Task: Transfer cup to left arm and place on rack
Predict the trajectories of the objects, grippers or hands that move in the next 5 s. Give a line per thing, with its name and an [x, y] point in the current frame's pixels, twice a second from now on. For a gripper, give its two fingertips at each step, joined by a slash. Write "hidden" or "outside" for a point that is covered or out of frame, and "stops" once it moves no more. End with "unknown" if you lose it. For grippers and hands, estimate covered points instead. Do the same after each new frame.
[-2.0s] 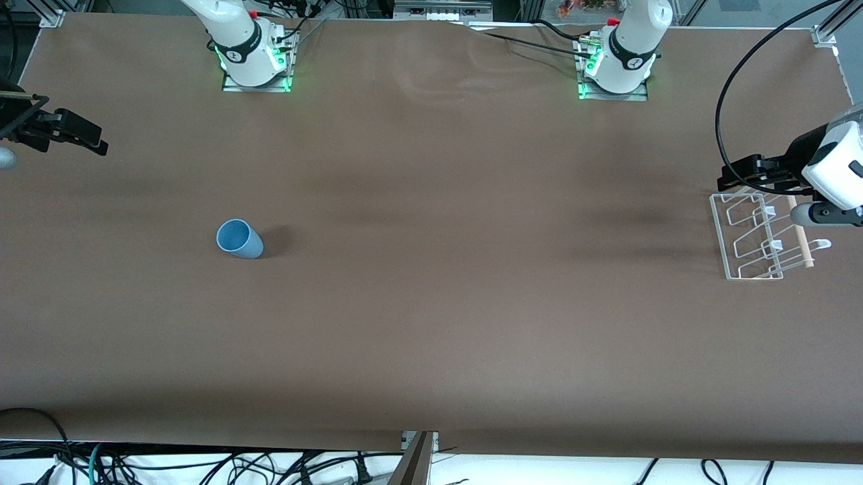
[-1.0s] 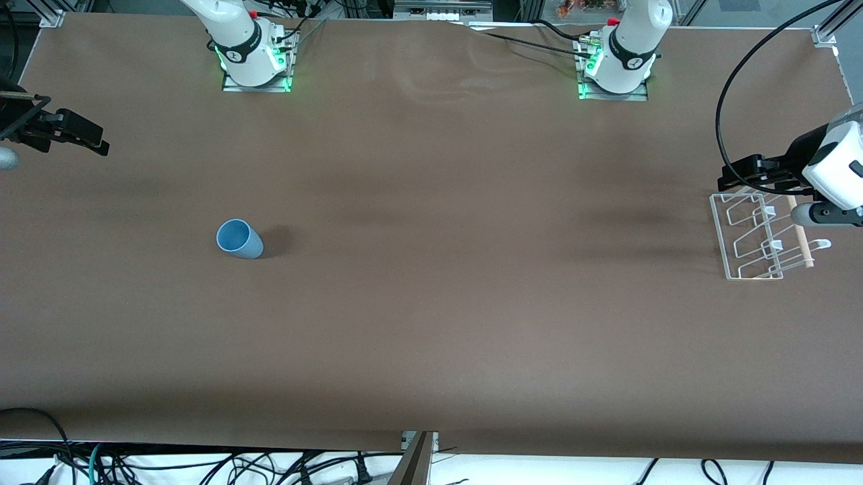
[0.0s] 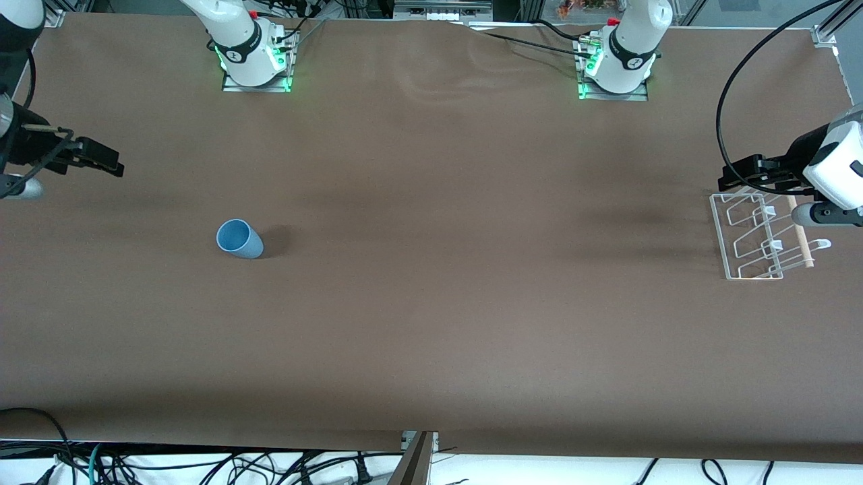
blue cup: [239, 238] [239, 238] [239, 238] [240, 238] [239, 241] [238, 244] [234, 251] [275, 255] [364, 254] [448, 244] [493, 223]
robot's left gripper: [721, 185]/[773, 185] [721, 185]/[773, 186] [721, 186]/[773, 186] [717, 186]/[769, 187] [719, 187]/[771, 188] [707, 188]/[758, 191] [694, 186]/[739, 208] [666, 177]/[691, 222] [619, 182]/[631, 234] [564, 208]/[571, 258] [538, 220]/[544, 268]
robot's right gripper: [67, 169]/[119, 171] [119, 194]/[167, 193] [158, 230]/[202, 229] [187, 238]/[225, 240] [202, 236]/[235, 238] [220, 245]/[226, 245] [212, 254]/[214, 254] [252, 260]/[254, 260] [350, 258]/[352, 258] [433, 249]/[435, 249] [477, 230]/[479, 229]

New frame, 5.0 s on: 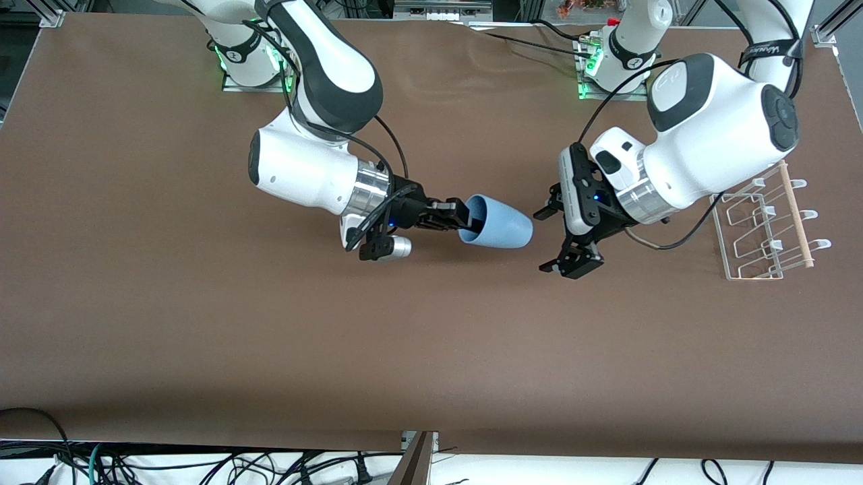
blue cup: [495, 222] [509, 218] [517, 214] [524, 210] [525, 211] [549, 220] [620, 238] [707, 252] [775, 259] [842, 267] [843, 263]
robot's left gripper: [537, 220]/[543, 268] [530, 213]/[533, 260] [535, 200]/[539, 248] [532, 201]/[536, 245] [529, 211]/[532, 243] [536, 214]/[540, 246] [621, 228]/[629, 261] [735, 241]/[746, 273] [853, 249]/outside outside [862, 252]/[861, 283]
robot's right gripper: [478, 229]/[480, 229] [494, 225]/[495, 225] [508, 218]/[510, 218] [510, 218]/[512, 217] [510, 218]/[511, 218] [504, 219]/[522, 212] [478, 230]/[511, 216] [387, 229]/[425, 215] [242, 230]/[288, 220] [111, 222]/[164, 216] [63, 181]/[119, 180]

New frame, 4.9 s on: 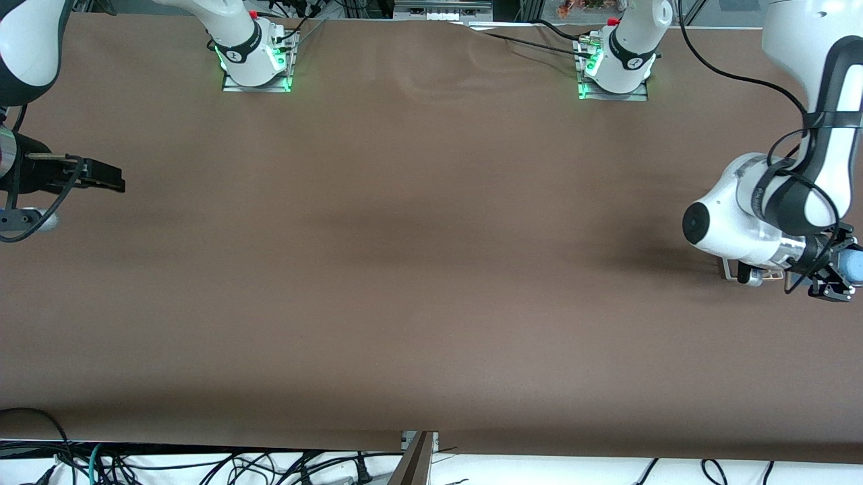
blue cup: [847, 265] [832, 257] [816, 250] [803, 248] [786, 252] hidden [757, 249] stops
robot's left gripper: outside [849, 245]/[848, 275] [834, 241]/[833, 269] [821, 241]/[820, 269] [806, 244]/[805, 270] [810, 241]/[814, 280] [816, 235]/[853, 271] [786, 241]/[846, 272] [716, 220]/[772, 226] [723, 202]/[774, 198] [720, 186]/[772, 182]
robot's right gripper: [65, 189]/[121, 187] [64, 184]/[117, 181] [55, 168]/[106, 165] [45, 153]/[96, 152] [30, 137]/[85, 138] [43, 137]/[97, 138] stops

